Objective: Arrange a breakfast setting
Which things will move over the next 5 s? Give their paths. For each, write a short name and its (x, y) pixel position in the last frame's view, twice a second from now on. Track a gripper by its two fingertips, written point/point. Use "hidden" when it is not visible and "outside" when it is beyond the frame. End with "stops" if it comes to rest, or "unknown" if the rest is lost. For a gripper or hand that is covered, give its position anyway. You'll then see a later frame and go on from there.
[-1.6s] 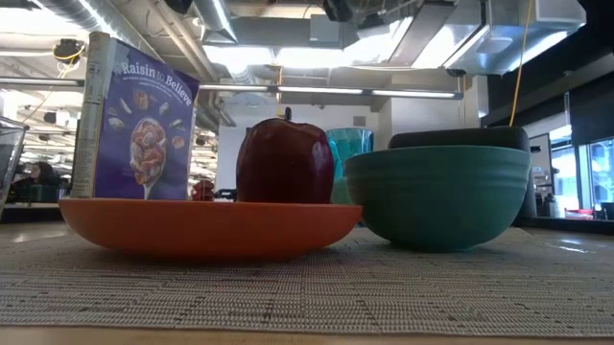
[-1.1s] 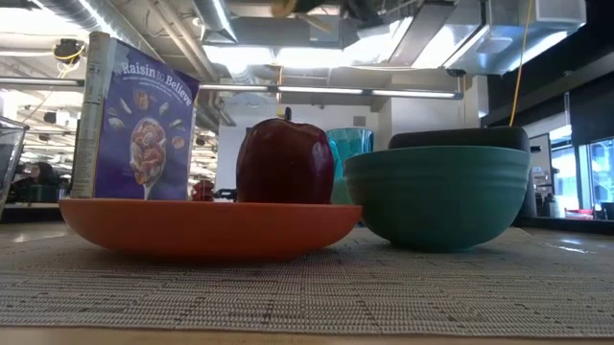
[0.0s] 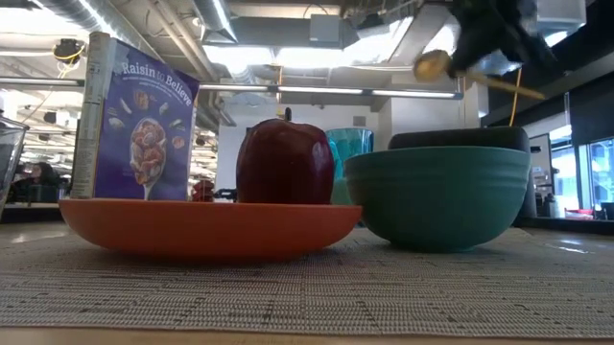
wooden spoon: (474, 78) (506, 137) (538, 197) (553, 226) (557, 236) stops
translucent teal cup: (348, 177) (348, 177) (348, 177) (348, 177) (348, 177) (348, 177) (348, 177) (348, 177) (347, 177) (342, 174) (330, 162)
robot's left gripper: outside (257, 17)/(255, 17) (257, 26)/(256, 26) (257, 26)/(256, 25) (257, 24)/(256, 22) outside (284, 37)/(286, 27) (329, 112)/(338, 99) (336, 149)/(346, 141) (339, 151)/(339, 151) (332, 133)/(332, 132)
robot's right gripper: (444, 71)/(444, 71) (494, 159)/(494, 159) (515, 197)/(515, 197) (516, 215)/(521, 219) (480, 155)/(510, 184) (427, 6)/(435, 25) (396, 37)/(402, 48) (399, 55)/(407, 66) (406, 70)/(414, 78) (408, 78)/(416, 86) (405, 73)/(412, 83)

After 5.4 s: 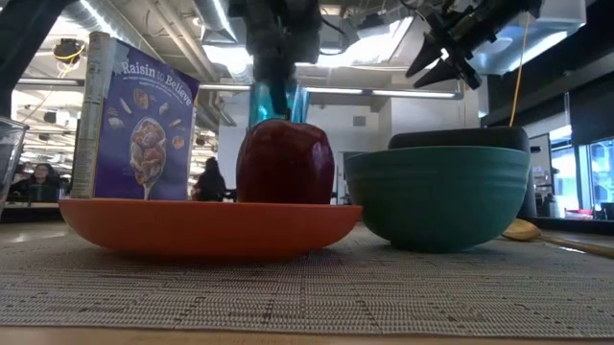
translucent teal cup: (278, 142) (272, 153) (272, 163) stops
robot's left gripper: (289, 115)/(289, 114) (287, 127)/(286, 127) (291, 139)/(289, 137) (284, 53)/(283, 45) outside (194, 2)/(194, 2) (166, 42)/(166, 42) (162, 50)/(162, 50) (164, 46)/(164, 46) (159, 52)/(159, 52) (146, 53)/(146, 53)
robot's right gripper: (404, 78)/(411, 86) (416, 93)/(424, 101) (410, 85)/(417, 93) (404, 5)/(405, 20) outside (447, 15)/(447, 15) outside (472, 38)/(472, 38) (480, 55)/(480, 55) (490, 46)/(490, 46) (496, 47)/(496, 47)

